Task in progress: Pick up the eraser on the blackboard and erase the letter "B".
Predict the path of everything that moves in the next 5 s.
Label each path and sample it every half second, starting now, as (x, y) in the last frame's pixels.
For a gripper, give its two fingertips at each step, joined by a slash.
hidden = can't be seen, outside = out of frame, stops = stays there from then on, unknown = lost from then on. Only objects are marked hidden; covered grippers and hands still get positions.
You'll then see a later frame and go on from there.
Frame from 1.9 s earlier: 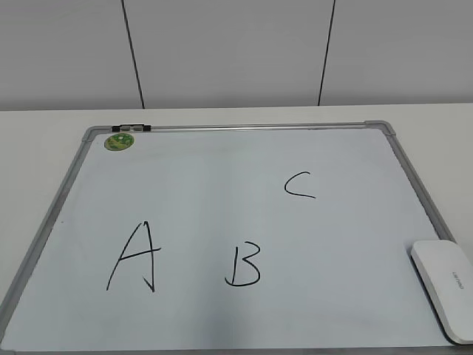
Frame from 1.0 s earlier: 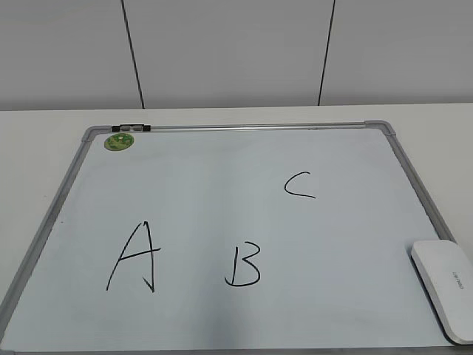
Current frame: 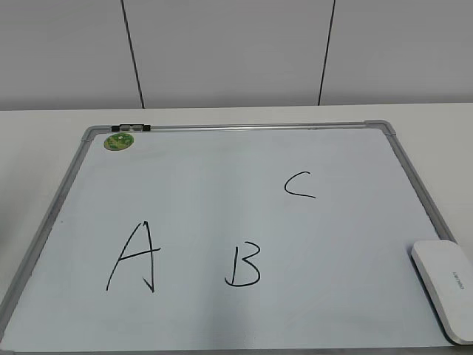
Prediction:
robot's left gripper: outside (17, 145)/(50, 147) (52, 164)/(79, 166) (74, 169)/(96, 171) (81, 185)/(101, 187) (83, 186)/(102, 188) (89, 188)/(107, 189) (93, 188)/(105, 189) (99, 189)/(100, 189) stops

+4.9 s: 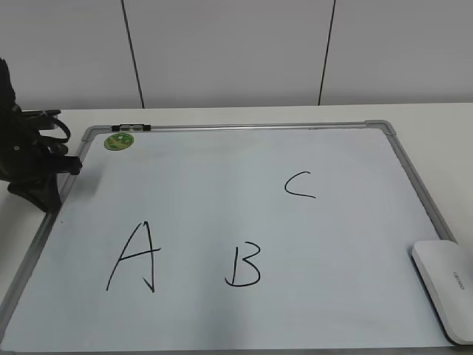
white board eraser: (448, 291) (448, 291) (448, 291) (448, 291) (448, 291) (432, 275) (372, 259) (304, 249) (282, 244) (271, 252) (254, 267)
robot's right gripper: outside outside (440, 285)/outside (424, 288)/outside (429, 287)/(467, 284) (415, 281)/(454, 282) (343, 237)/(378, 233) (278, 244)/(310, 234) (260, 241)/(291, 229) (254, 250)/(285, 234) (212, 281)/(244, 260)

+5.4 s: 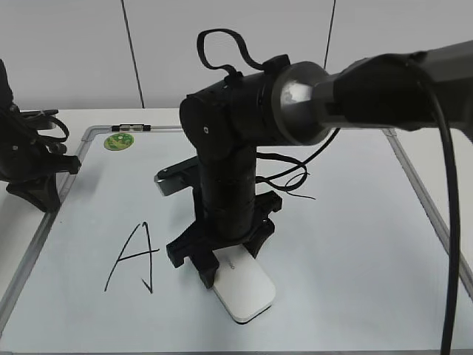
white board eraser: (238, 283) (265, 260) (308, 220) (357, 191) (420, 191) (444, 195) (438, 200) (428, 206) (420, 206) stops
robot's left gripper: (99, 189)/(101, 189) (99, 189)/(101, 189) (99, 189)/(101, 189) (99, 189)/(101, 189) (99, 189)/(101, 189) (99, 189)/(101, 189) (99, 189)/(101, 189) (99, 189)/(101, 189) (99, 189)/(101, 189) (99, 189)/(101, 189) (89, 176)/(104, 177)
robot's right gripper: (208, 283)/(240, 262) (234, 264)/(268, 249) (277, 239)/(309, 226) (330, 172)/(366, 163) (395, 186)/(433, 184) (420, 192)/(457, 192) (416, 190)/(451, 190) (405, 201)/(439, 203) (399, 202)/(431, 203) (394, 208)/(436, 210) (405, 182)/(449, 182)

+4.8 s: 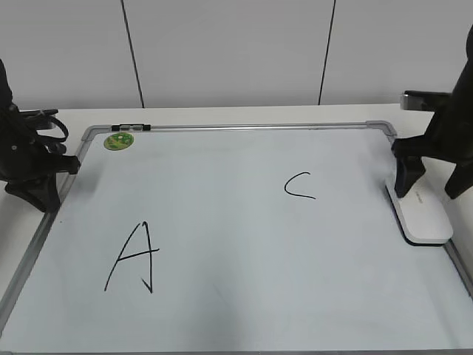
robot's left gripper: (98, 188)/(101, 188) (70, 149)/(99, 152) (46, 117)/(79, 120) outside/(18, 116) outside outside outside outside outside outside outside
robot's right gripper: (400, 196)/(444, 196) (410, 176)/(453, 177) (420, 164)/(458, 165) (407, 141)/(450, 136) (462, 199)/outside outside outside outside outside outside outside

